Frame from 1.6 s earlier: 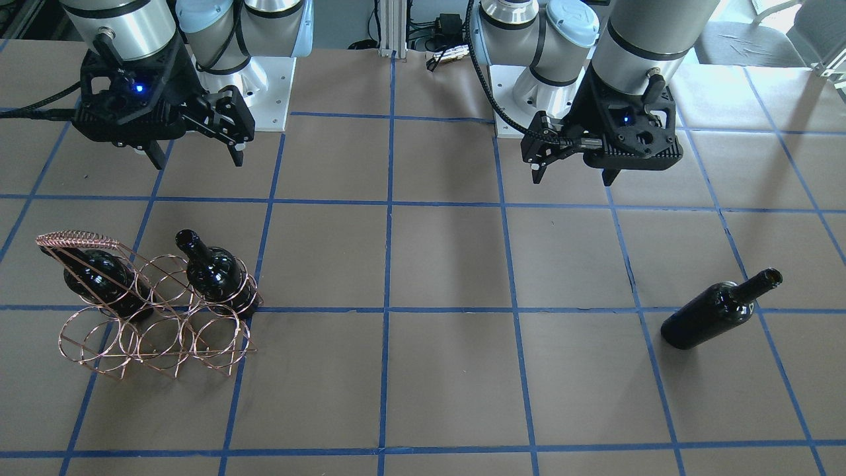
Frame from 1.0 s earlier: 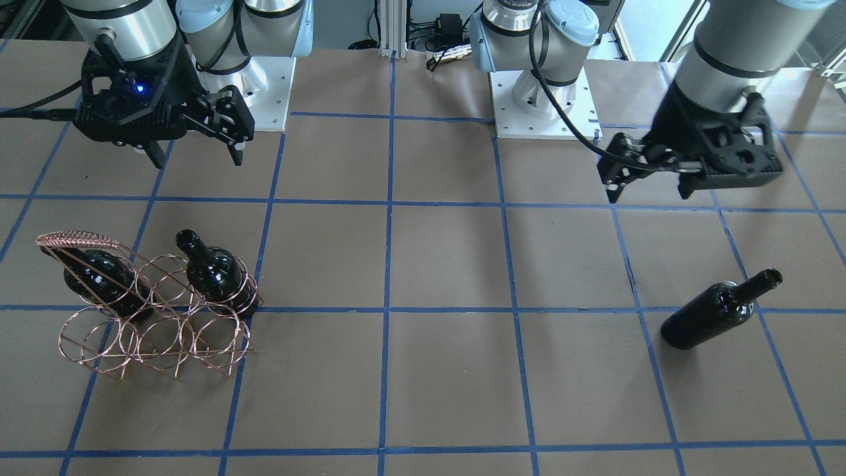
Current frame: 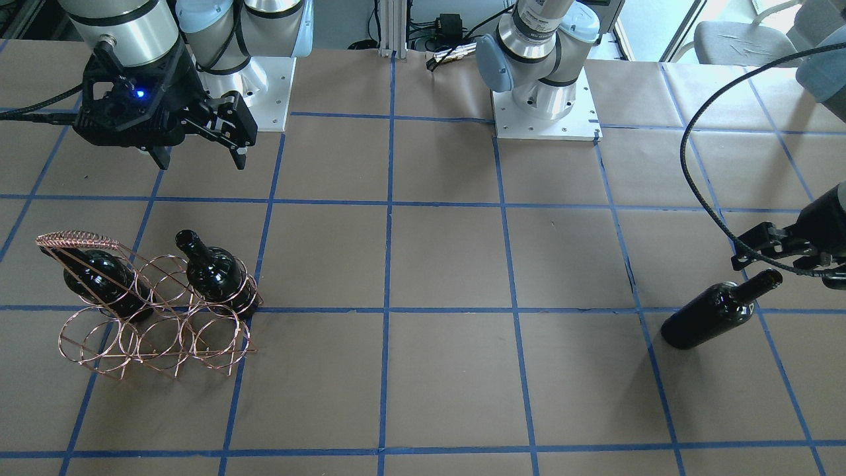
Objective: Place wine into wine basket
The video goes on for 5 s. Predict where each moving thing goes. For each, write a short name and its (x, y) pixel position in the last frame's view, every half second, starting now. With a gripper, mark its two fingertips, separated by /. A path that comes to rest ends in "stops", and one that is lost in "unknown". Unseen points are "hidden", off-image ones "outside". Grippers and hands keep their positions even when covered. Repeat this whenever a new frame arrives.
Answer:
dark wine bottle: (715, 312) (715, 312) (713, 310) (682, 279) (651, 249) (568, 215) (485, 193) (438, 185) (434, 188) (431, 190) (428, 192)
robot's left gripper: (793, 269)/(736, 265) (786, 286)/(734, 281) (772, 290)/(739, 286) (770, 270)/(750, 268) (737, 228)/(716, 226) (605, 169)/(586, 169) (489, 149)/(470, 148) (453, 146)/(434, 144) (447, 149)/(428, 146) (446, 152)/(424, 149) (469, 151)/(417, 144)
robot's right gripper: (240, 165)/(170, 166) (241, 167)/(172, 167) (242, 168)/(173, 169) (242, 168)/(173, 169) (243, 168)/(173, 168) (240, 169)/(170, 169) (240, 168)/(170, 168) (238, 167)/(167, 167) (237, 166)/(166, 165) (240, 167)/(169, 167) (259, 163)/(188, 164)

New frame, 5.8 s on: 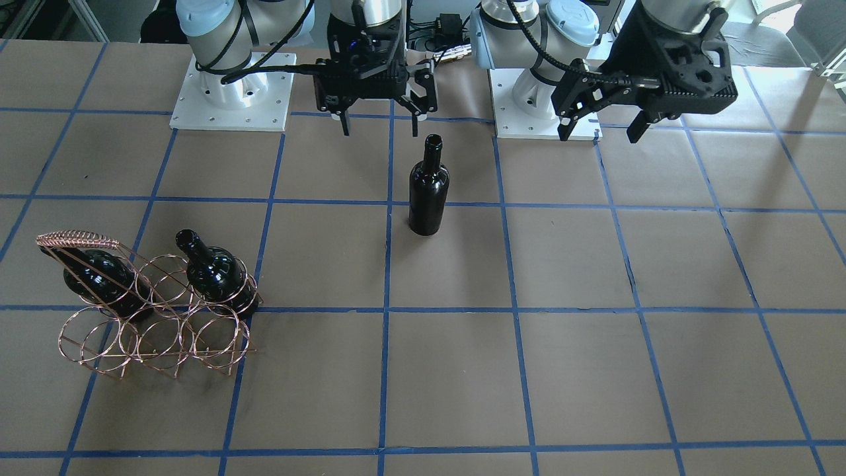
dark wine bottle: (428, 192) (428, 192) (428, 192) (428, 192) (426, 191) (412, 183) (398, 176) (320, 174) (216, 175) (176, 192) (160, 211)
robot's left gripper: (624, 139)/(561, 137) (631, 130)/(570, 126) (631, 124)/(569, 121) (632, 123)/(570, 120) (633, 122)/(571, 119) (633, 121)/(571, 118) (639, 121)/(576, 121) (639, 134)/(575, 137) (650, 156)/(585, 158) stops
robot's right gripper: (411, 134)/(348, 133) (460, 135)/(405, 134) (459, 145)/(406, 144) (459, 155)/(408, 155) (450, 158)/(416, 159) (445, 157)/(427, 158) (428, 140)/(409, 140) (322, 125)/(300, 125) (213, 129)/(187, 128) (163, 150)/(134, 152) (133, 161)/(105, 165)

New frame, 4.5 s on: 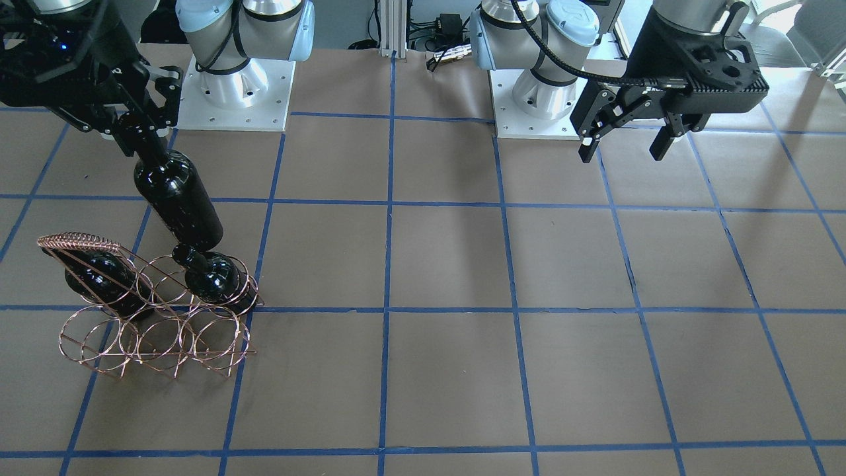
dark wine bottle: (174, 193) (159, 212) (144, 231) (135, 242) (132, 248) (129, 253) (137, 258) (145, 263) (152, 269) stops
robot's right gripper: (161, 150)/(132, 152) (133, 162)/(104, 166) (113, 186)/(84, 191) (112, 212)/(83, 218) (96, 216)/(68, 222) (95, 215)/(67, 220) (99, 217)/(71, 222) (108, 231)/(81, 236) (133, 247)/(109, 251) (139, 254)/(115, 258) (139, 242)/(82, 252)

